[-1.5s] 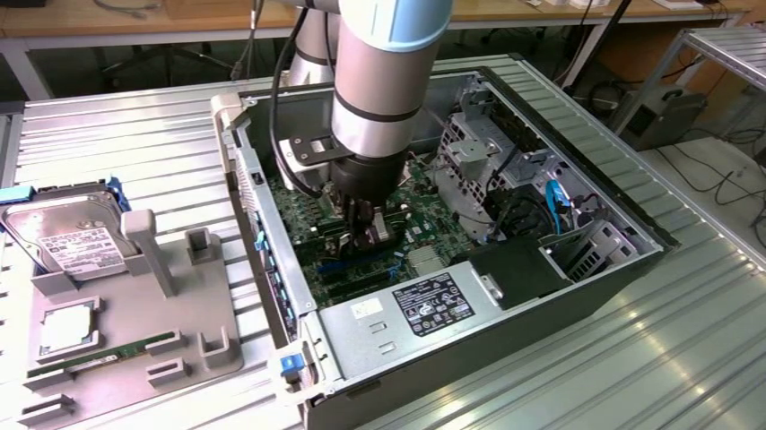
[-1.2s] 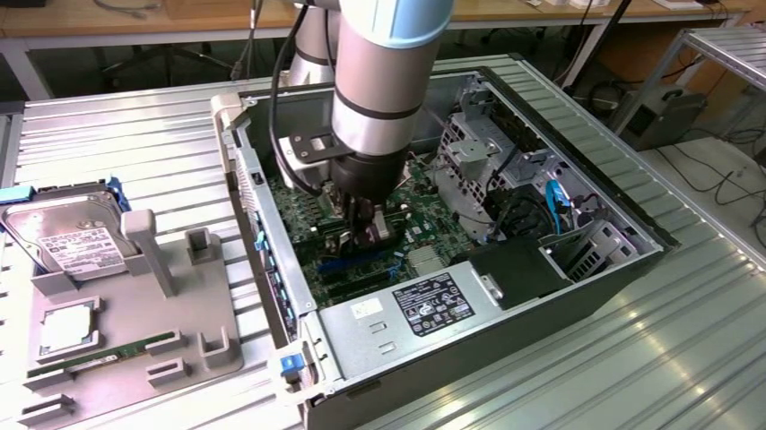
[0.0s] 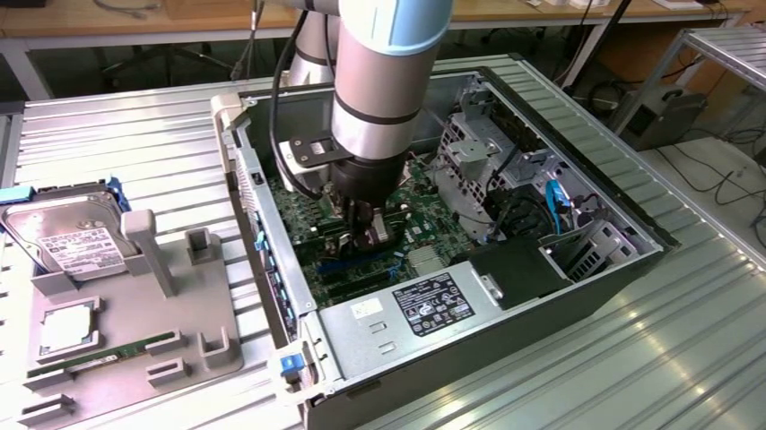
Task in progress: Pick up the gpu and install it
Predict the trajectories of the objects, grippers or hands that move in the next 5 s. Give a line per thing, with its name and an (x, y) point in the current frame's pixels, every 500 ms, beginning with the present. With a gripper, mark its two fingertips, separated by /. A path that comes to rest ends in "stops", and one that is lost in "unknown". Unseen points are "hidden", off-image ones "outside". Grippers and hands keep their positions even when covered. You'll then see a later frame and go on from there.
gripper: (349, 238)/(354, 248) (349, 238)/(354, 249) (349, 239)/(354, 249) (347, 235)/(355, 252) (349, 224)/(357, 243) (350, 222)/(357, 238) (352, 230)/(352, 231) stops

